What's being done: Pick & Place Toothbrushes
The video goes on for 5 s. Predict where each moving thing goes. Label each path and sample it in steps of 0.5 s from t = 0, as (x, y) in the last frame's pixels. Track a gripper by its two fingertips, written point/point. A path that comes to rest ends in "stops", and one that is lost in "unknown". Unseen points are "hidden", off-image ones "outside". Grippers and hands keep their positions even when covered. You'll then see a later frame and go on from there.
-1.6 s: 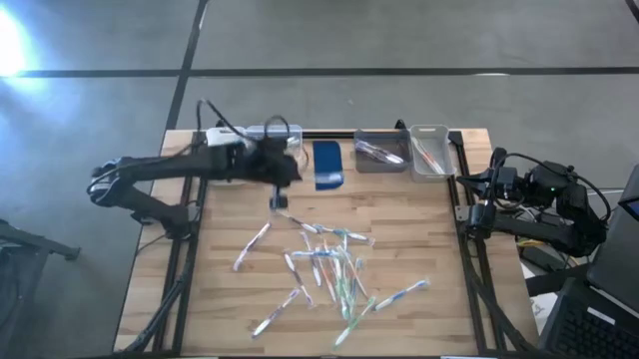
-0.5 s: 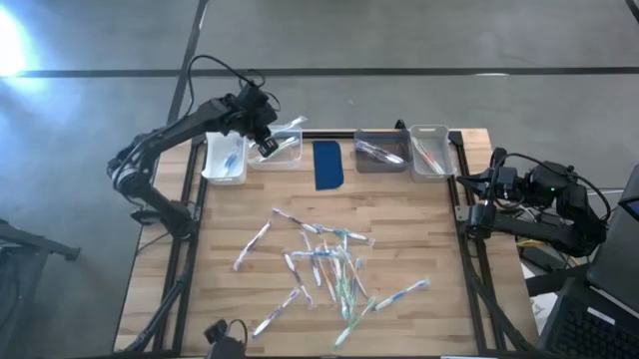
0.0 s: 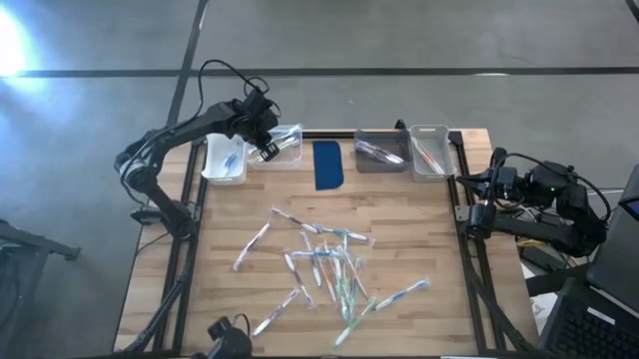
robot's left gripper: (269, 141)/(269, 141) (269, 146)/(269, 146) (271, 152)/(271, 152) (270, 147)/(272, 151) (267, 134)/(272, 140) (266, 114)/(272, 119) (274, 120)/(278, 128) (290, 152)/(292, 162) (294, 162)/(296, 171) (302, 165)/(304, 175) (300, 157)/(301, 168)
robot's right gripper: (454, 180)/(454, 179) (454, 180)/(454, 179) (454, 180)/(454, 179) (454, 180)/(454, 179) (454, 180)/(454, 179) (454, 180)/(454, 179) (454, 180)/(454, 179) (454, 179)/(454, 179) (530, 103)/(530, 102) (384, 138)/(384, 137) (365, 198)/(365, 198)

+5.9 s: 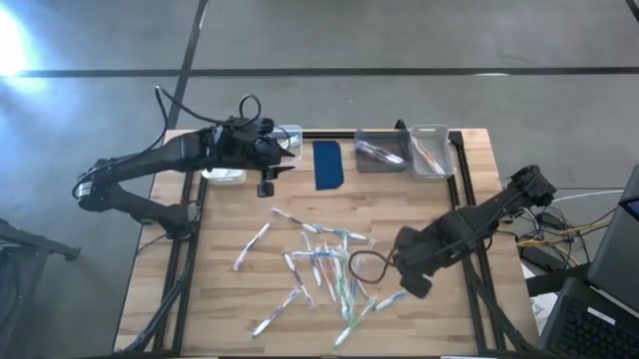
wrapped blue toothbrush: (401, 295) (401, 295) (401, 295) (401, 295) (401, 295) (401, 295) (404, 295) (408, 294) (390, 264) (346, 202) (321, 195)
robot's left gripper: (294, 155)/(294, 166) (293, 157)/(297, 165) (293, 155)/(297, 162) (297, 160)/(301, 167) (302, 166)/(307, 172) (302, 165)/(307, 172) (302, 166)/(307, 172) (303, 169)/(308, 176) (306, 195)/(309, 200) (311, 205)/(312, 208) (311, 204)/(312, 207)
robot's right gripper: (421, 266)/(421, 266) (427, 262)/(424, 254) (419, 274)/(414, 261) (420, 286)/(414, 274) (426, 295)/(419, 283) (422, 292)/(417, 283) (420, 288)/(419, 286) (429, 288)/(429, 287) (418, 252)/(418, 251) (374, 189)/(374, 188) (347, 177)/(346, 177)

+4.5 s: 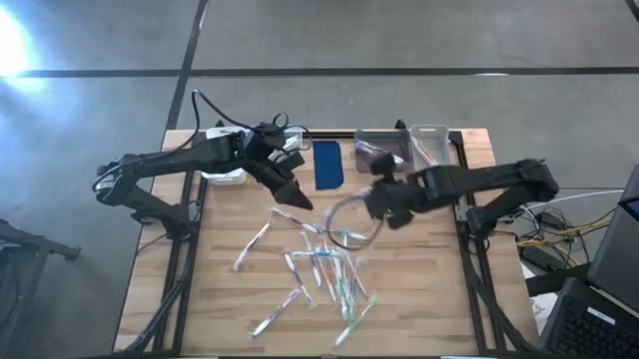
wrapped blue toothbrush: (346, 202) (321, 195) (314, 195) (301, 175) (287, 151) (261, 131) (234, 138) (221, 150) (221, 154) (224, 157) (226, 158)
robot's left gripper: (311, 205)/(312, 208) (311, 204)/(312, 207) (311, 205)/(312, 206) (312, 203)/(312, 204) (299, 176)/(299, 177) (253, 147)/(255, 149) (224, 149)/(227, 151) (217, 157)/(219, 158) (213, 161)/(215, 162) (215, 160)/(218, 162) (219, 160)/(222, 162)
robot's right gripper: (374, 189)/(374, 188) (347, 177)/(346, 177) (338, 174)/(338, 173) (340, 176)/(337, 168) (371, 173)/(375, 156) (394, 169)/(402, 158) (390, 174)/(397, 165) (388, 174)/(396, 163) (388, 172)/(396, 162) (390, 170)/(396, 159) (391, 167)/(398, 154)

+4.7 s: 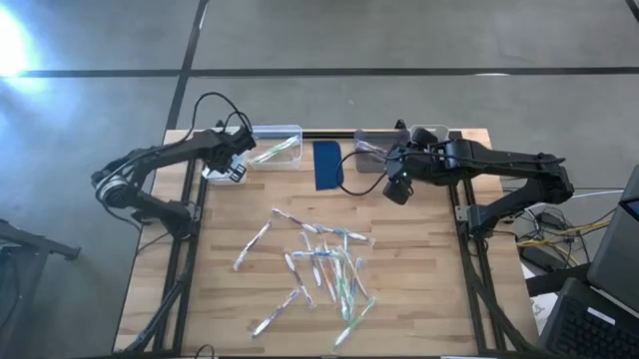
robot's left gripper: (216, 160)/(218, 162) (221, 160)/(223, 162) (222, 160)/(225, 162) (215, 157)/(225, 166) (223, 152)/(235, 159) (235, 139)/(246, 143) (248, 144)/(253, 155) (245, 186)/(247, 198) (230, 192)/(230, 200) (223, 200)/(222, 207) (219, 210)/(217, 217)
robot's right gripper: (390, 169)/(397, 156) (392, 165)/(398, 154) (393, 166)/(398, 154) (393, 166)/(398, 154) (392, 166)/(398, 154) (391, 165)/(398, 153) (384, 160)/(389, 152) (373, 157)/(376, 152) (367, 178)/(369, 176) (367, 229)/(369, 228) (365, 251)/(370, 246)

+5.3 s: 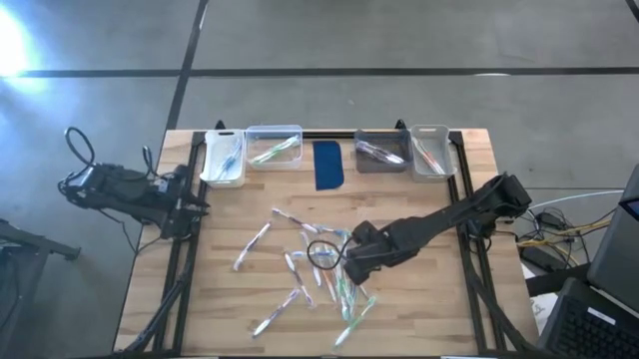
wrapped orange toothbrush: (354, 272) (354, 272) (354, 272) (357, 269) (360, 263) (363, 257) (371, 199) (423, 152) (427, 155) stops
robot's left gripper: (216, 210)/(214, 216) (219, 204)/(218, 211) (234, 204)/(233, 211) (249, 219)/(248, 226) stops
robot's right gripper: (362, 260)/(369, 253) (355, 274)/(364, 264) (352, 283)/(362, 272) (351, 281)/(360, 271) (356, 279)/(359, 276) (362, 269)/(363, 268) (374, 209)/(375, 208) (421, 153)/(421, 152) (435, 147)/(436, 146) (440, 147)/(440, 146) (440, 150)/(441, 149)

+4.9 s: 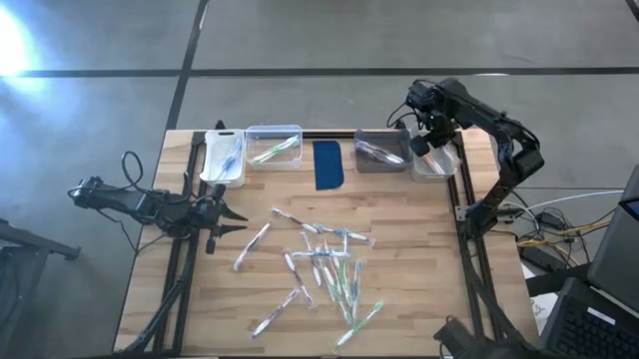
robot's left gripper: (251, 223)/(250, 230) (251, 223)/(250, 230) (251, 223)/(250, 230) (251, 224)/(250, 231) (251, 225)/(250, 231) (251, 225)/(250, 231) (251, 225)/(250, 231) (251, 225)/(250, 231) (253, 221)/(253, 228) (235, 191)/(234, 198) (241, 185)/(240, 191)
robot's right gripper: (440, 148)/(441, 147) (440, 156)/(441, 156) (435, 156)/(436, 156) (433, 157)/(434, 156) (428, 157)/(435, 152) (425, 142)/(435, 136) (425, 122)/(433, 119) (420, 135)/(422, 133) (416, 149)/(416, 149) stops

